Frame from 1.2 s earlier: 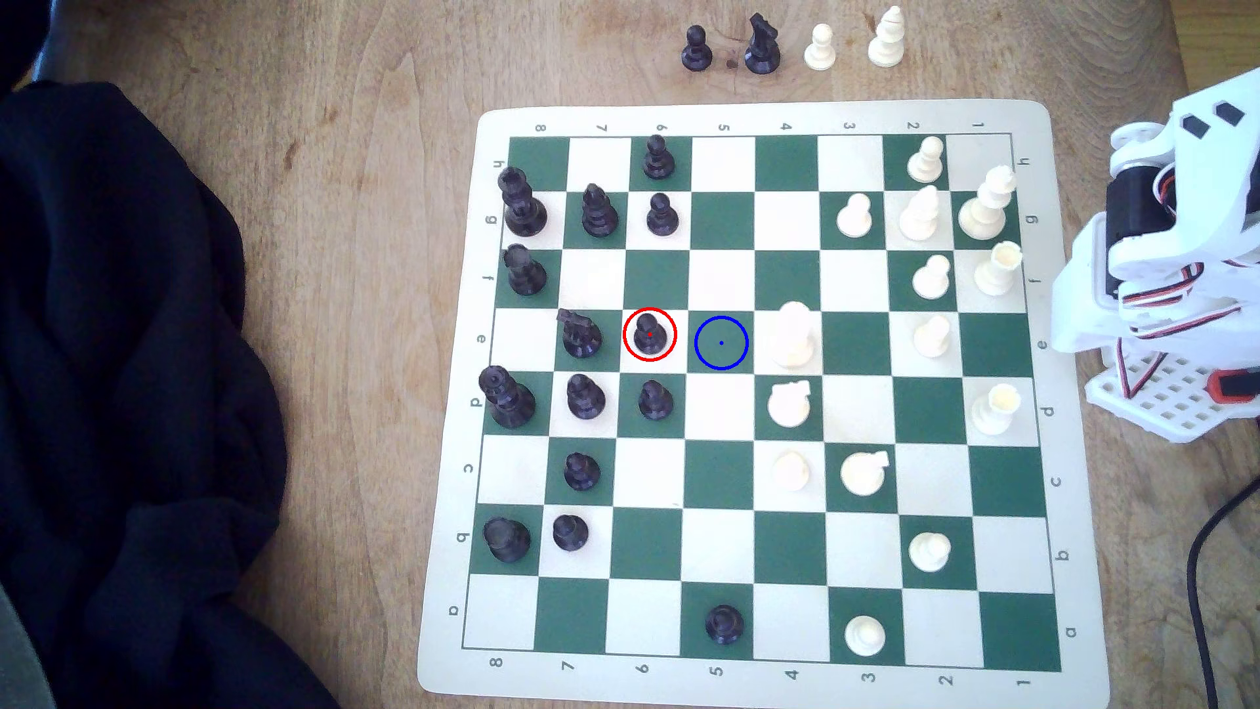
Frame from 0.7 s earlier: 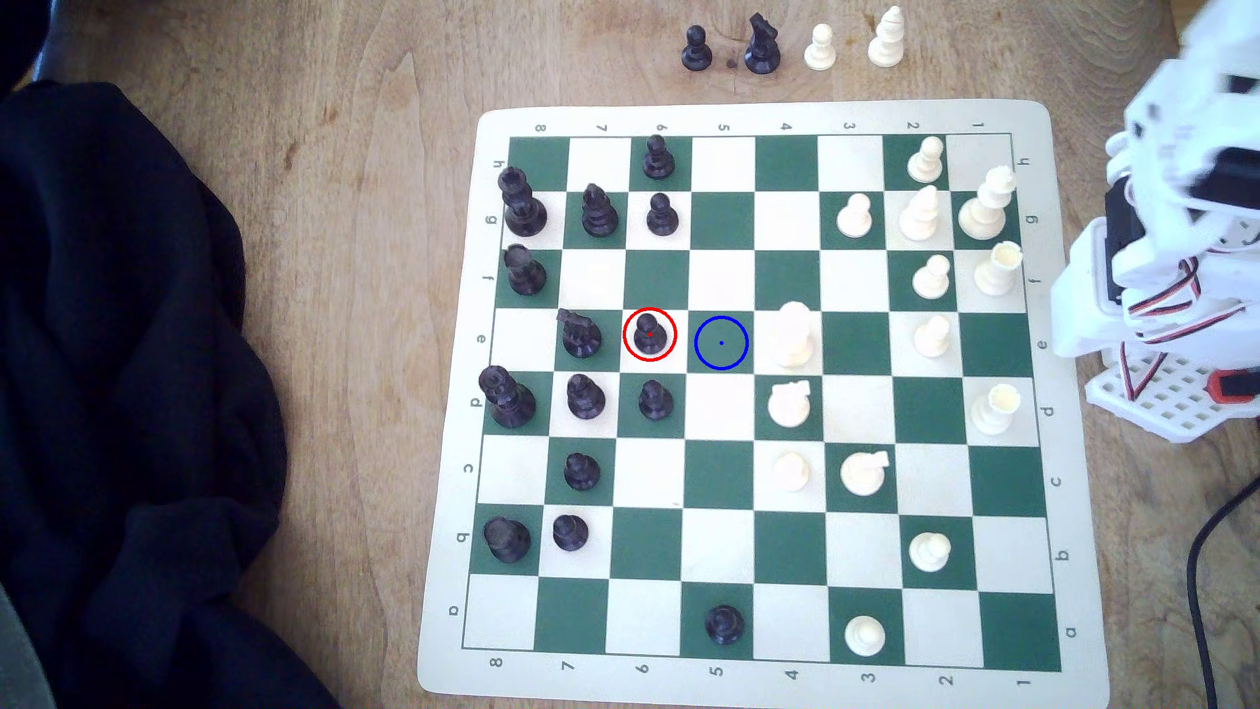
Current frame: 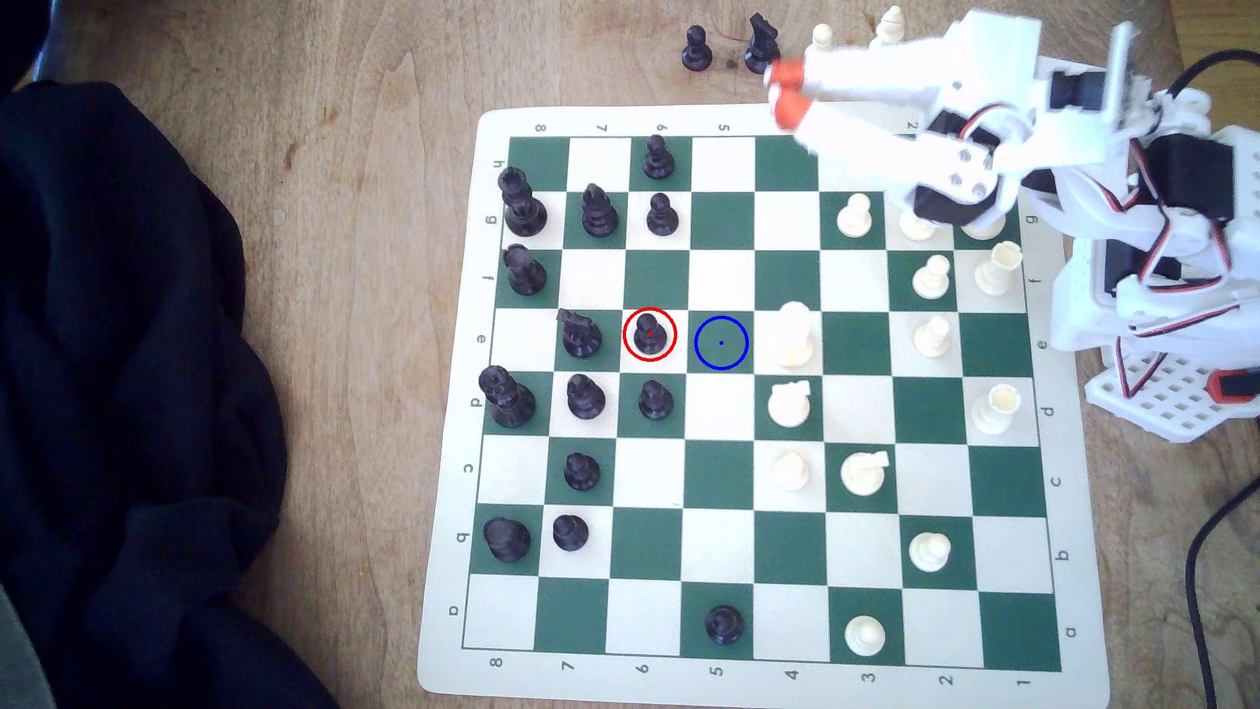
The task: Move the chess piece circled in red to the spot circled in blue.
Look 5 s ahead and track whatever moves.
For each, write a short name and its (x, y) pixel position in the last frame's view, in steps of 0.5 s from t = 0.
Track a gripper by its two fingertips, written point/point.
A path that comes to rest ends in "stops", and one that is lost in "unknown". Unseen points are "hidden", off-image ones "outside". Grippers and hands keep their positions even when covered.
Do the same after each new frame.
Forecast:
gripper: (771, 101)/(771, 101) (743, 220)/(746, 221) (701, 266)/(710, 268) (661, 281)/(693, 287) (639, 297)/(677, 305) (642, 316)/(674, 322) (643, 332)/(669, 336) (639, 331)/(652, 333) (632, 310)/(644, 312) (711, 346)/(722, 348) (708, 342)/(720, 343)

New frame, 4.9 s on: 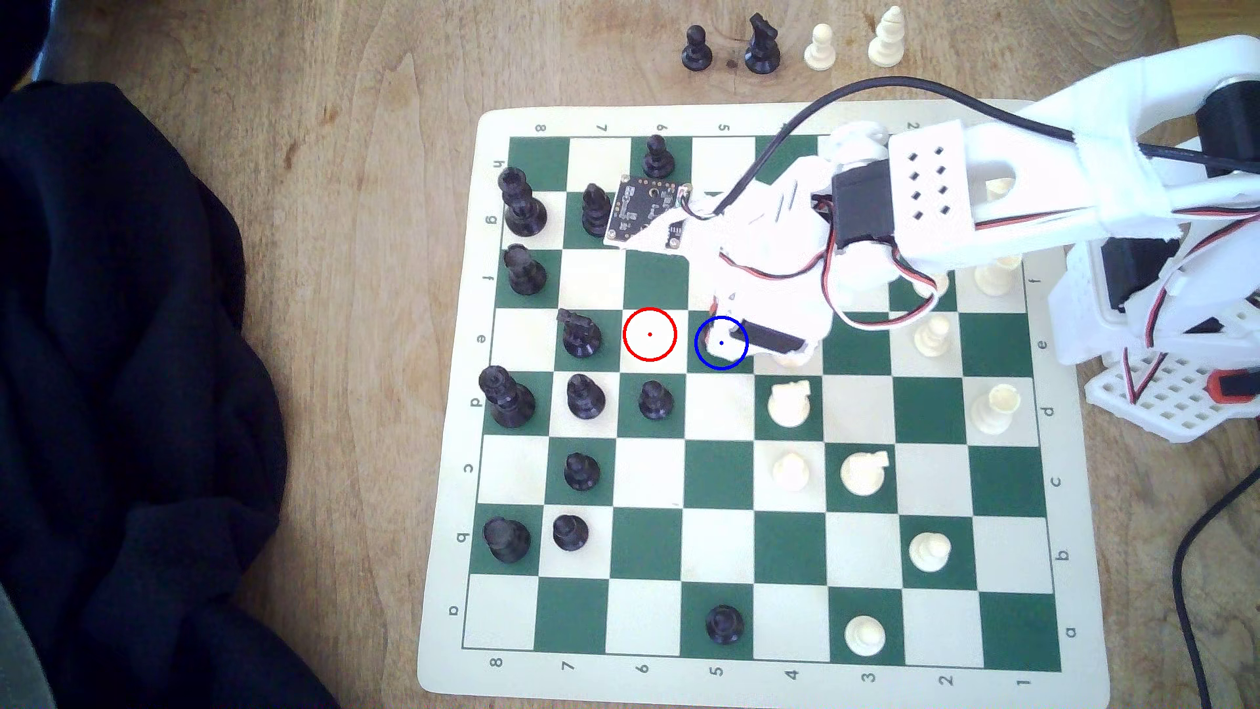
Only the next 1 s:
gripper: (704, 336)/(715, 338) (708, 345)/(720, 346) (711, 326)/(754, 332)

